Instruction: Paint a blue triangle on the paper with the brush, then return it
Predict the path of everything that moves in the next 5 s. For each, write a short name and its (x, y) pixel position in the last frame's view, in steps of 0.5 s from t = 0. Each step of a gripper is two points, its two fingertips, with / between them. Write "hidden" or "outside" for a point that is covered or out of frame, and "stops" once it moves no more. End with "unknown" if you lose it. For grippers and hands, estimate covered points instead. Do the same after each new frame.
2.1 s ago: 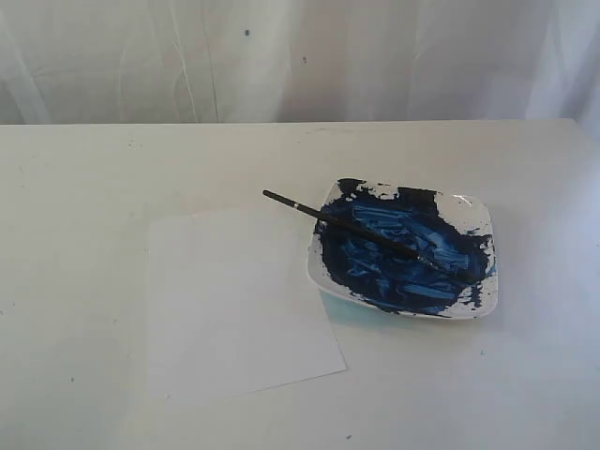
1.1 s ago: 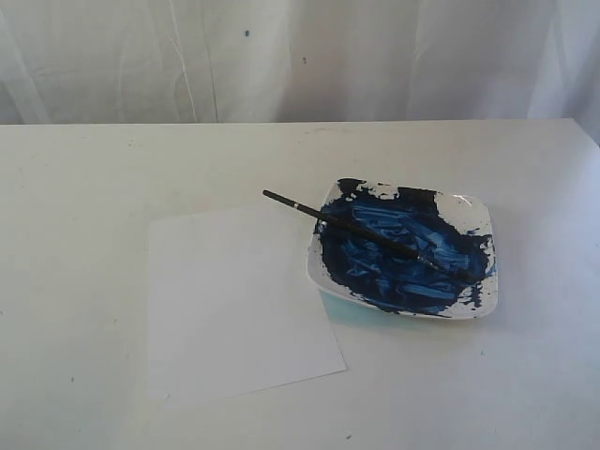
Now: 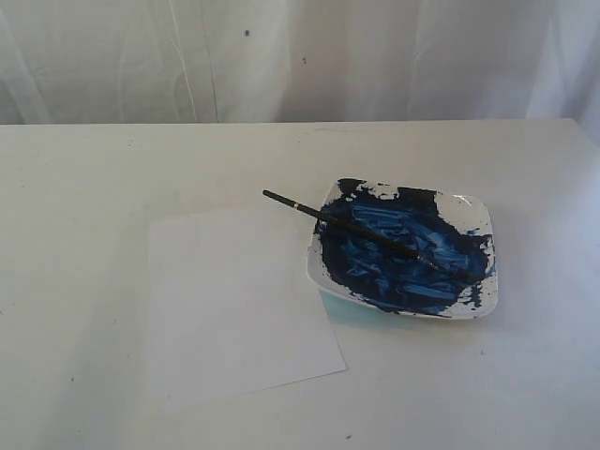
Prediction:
robot's left gripper: outside outside (51, 117)/(54, 116) (156, 203)/(157, 202) (172, 206)/(174, 205) (175, 213)/(177, 212) (168, 209)/(169, 208) (190, 213)/(191, 212) (184, 218)/(185, 217) stops

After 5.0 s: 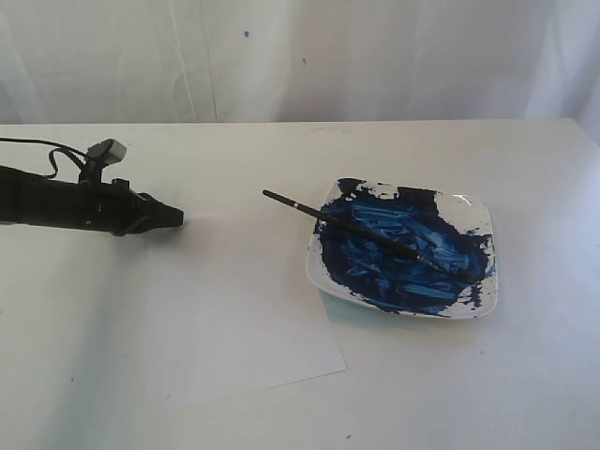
robot's right gripper: outside outside outside outside outside outside outside outside outside (563, 168)/(563, 168) (455, 130)/(455, 130)

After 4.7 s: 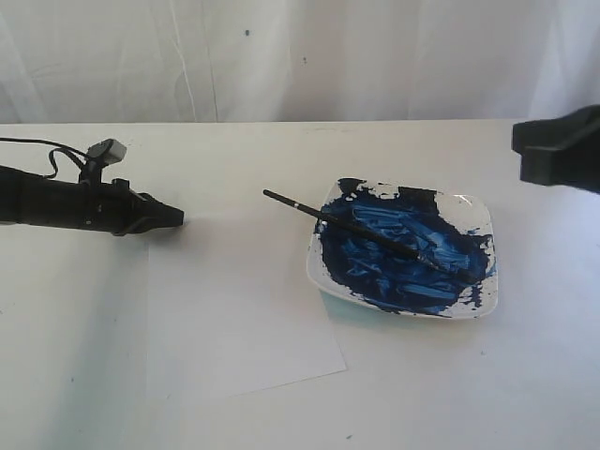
robot's right gripper: (523, 138)/(523, 138) (416, 137)/(416, 137) (348, 147)/(348, 147) (281, 166)/(299, 157) (251, 192)/(292, 166) (263, 203)/(300, 177) (266, 204)/(301, 179) (268, 205)/(298, 181) (271, 208)/(295, 185) (277, 211)/(289, 195) (283, 212)/(287, 208)

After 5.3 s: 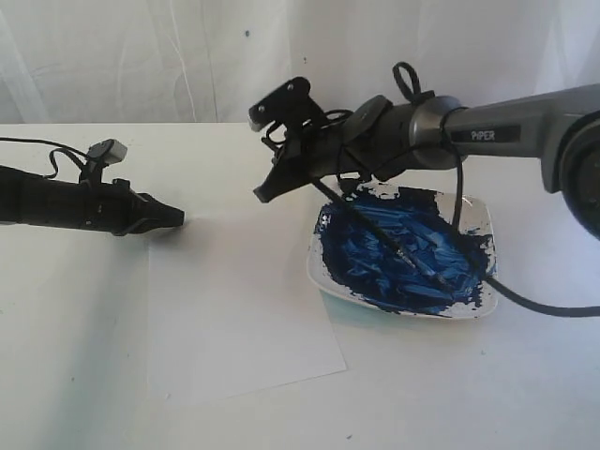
black paintbrush: (368, 224) (361, 191) (354, 155) (371, 142) (388, 149) (394, 138) (407, 109) (377, 82) (319, 103) (257, 137) (222, 161)
robot's right gripper: (280, 166)/(285, 162) (304, 127)/(310, 124) (336, 60)/(343, 60) (392, 52)/(398, 55) (426, 69)/(431, 72) (412, 58)/(417, 61) (440, 26)/(445, 29) outside outside (256, 30)/(260, 34) (211, 60)/(215, 63)

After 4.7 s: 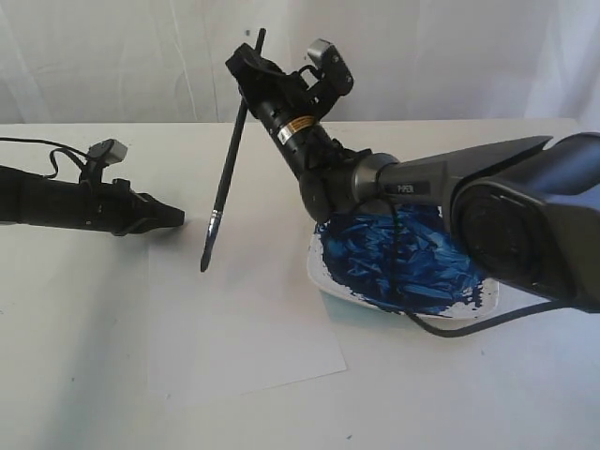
black paintbrush: (232, 150) (214, 168) (205, 181) (208, 184) (213, 182) (230, 172) (228, 172) (224, 177) (218, 181) (225, 179) (236, 176)
robot's right gripper: (240, 47)/(244, 51) (210, 71)/(214, 75) (210, 80)/(214, 83) (210, 86)/(215, 89) (212, 86)/(216, 89) (242, 76)/(246, 79) (242, 77)/(246, 81) (226, 82)/(230, 86) (220, 83)/(225, 87) (222, 89)/(226, 92) (243, 81)/(247, 84)

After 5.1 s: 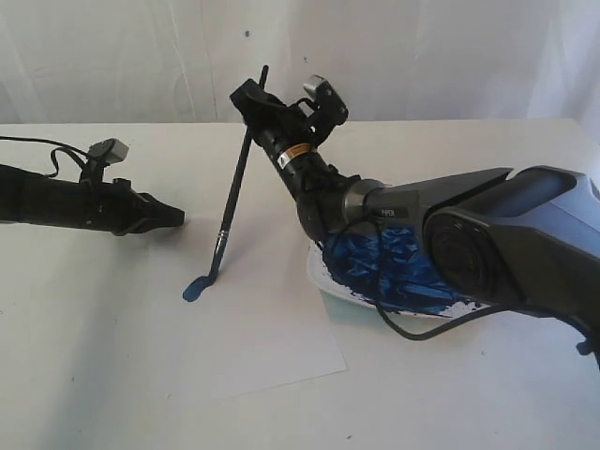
black paintbrush: (238, 175) (258, 169) (266, 166) (268, 158) (271, 146) (260, 134) (226, 148) (211, 200) (223, 192) (244, 181) (249, 168)
robot's right gripper: (247, 83)/(251, 86) (261, 80)/(265, 84) (279, 79)/(282, 82) (274, 69)/(278, 71) (257, 52)/(264, 52) (231, 37)/(238, 37) (172, 46)/(176, 46) (160, 98)/(164, 99) (168, 93)/(171, 95) (211, 80)/(214, 81) (215, 71)/(220, 73)

